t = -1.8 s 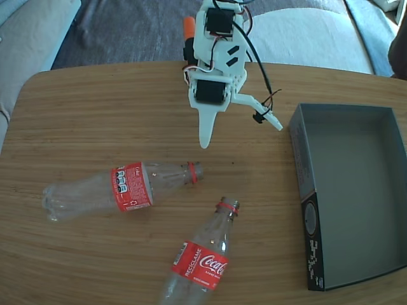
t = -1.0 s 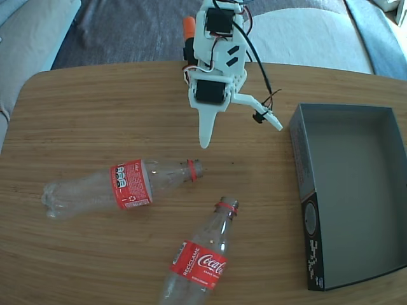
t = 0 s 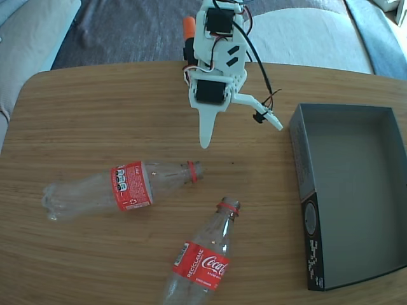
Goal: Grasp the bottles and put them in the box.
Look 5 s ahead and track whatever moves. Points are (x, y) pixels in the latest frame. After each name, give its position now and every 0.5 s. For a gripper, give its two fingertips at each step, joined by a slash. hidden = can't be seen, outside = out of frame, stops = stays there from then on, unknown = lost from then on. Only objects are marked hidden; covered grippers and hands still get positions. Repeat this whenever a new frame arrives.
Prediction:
gripper: (206, 146)/(206, 146) (205, 142)/(205, 142) (230, 148)/(230, 148) (235, 159)/(263, 182) (246, 160)/(284, 185) (241, 173)/(276, 202) (222, 180)/(260, 201) (204, 205)/(239, 227) (213, 213)/(246, 237) (224, 208)/(257, 230) (219, 211)/(252, 233)

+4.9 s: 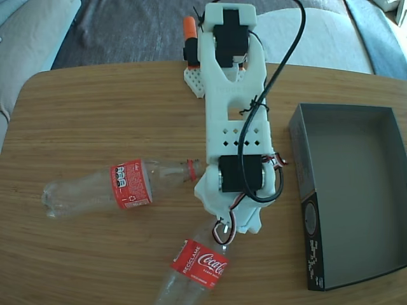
clear cola bottle with red label: (194, 272) (195, 273) (193, 272) (183, 269) (177, 268) (199, 261) (250, 244) (300, 226) (346, 200) (380, 181) (369, 188)
gripper: (218, 208)/(250, 230) (214, 211)/(244, 233) (213, 213)/(244, 235) (213, 213)/(226, 222) (213, 213)/(224, 221) (221, 193)/(233, 201) (259, 164)/(274, 170) (314, 139)/(329, 142) (343, 111)/(355, 111) (344, 116)/(355, 115) (335, 119)/(346, 120)

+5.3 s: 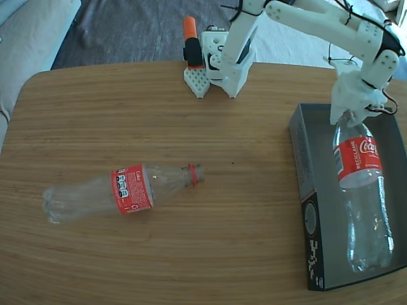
clear cola bottle with red label: (362, 190) (345, 203) (340, 201) (336, 199) stops
clear cola bottle with red label: (120, 191) (118, 182) (119, 186) stops
gripper: (334, 124)/(345, 125) (324, 138)/(334, 140) (320, 134)/(331, 136) (313, 130)/(323, 132) (314, 130)/(324, 132) (316, 131)/(337, 135) (325, 135)/(349, 139) (327, 161)/(358, 172) (273, 163)/(297, 190) (245, 137)/(257, 168) (232, 131)/(237, 162)

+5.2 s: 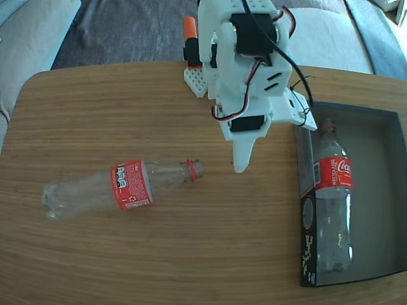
gripper: (232, 138)/(237, 168) (215, 144)/(221, 172) (197, 132)/(206, 159) (196, 139)/(208, 165) (196, 144)/(207, 170) (192, 149)/(201, 175) (190, 161)/(198, 188) (184, 167)/(191, 194) (184, 170)/(191, 197) (191, 168)/(201, 194) (192, 166)/(196, 177)

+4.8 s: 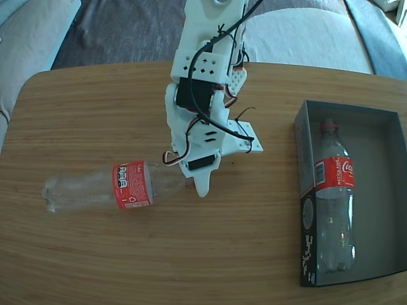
clear cola bottle with red label: (120, 186) (109, 178) (110, 180) (111, 184) (110, 184) (108, 183) (108, 180) (107, 185) (106, 181) (105, 178) (106, 193)
gripper: (192, 166)/(201, 192) (192, 166)/(194, 173) (192, 164)/(197, 179) (190, 166)/(197, 188) (181, 169)/(187, 195) (177, 165)/(185, 190) (171, 165)/(183, 194) (170, 166)/(181, 195) (170, 168)/(174, 199) (170, 168)/(172, 188) (169, 169)/(171, 181)

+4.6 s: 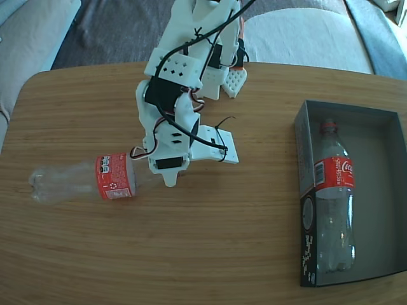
clear cola bottle with red label: (105, 177) (107, 198) (126, 225) (184, 255) (250, 247) (324, 211) (394, 178) (406, 178) (398, 180) (391, 175) (397, 178)
gripper: (170, 168)/(171, 181) (169, 173)/(171, 185) (203, 189)/(211, 202) (253, 195)/(266, 205) (301, 175)/(317, 181) (342, 145)/(357, 147) (365, 116)/(378, 114) (379, 114)/(389, 111) (373, 116)/(385, 117) (377, 114)/(388, 115) (381, 115)/(391, 115)

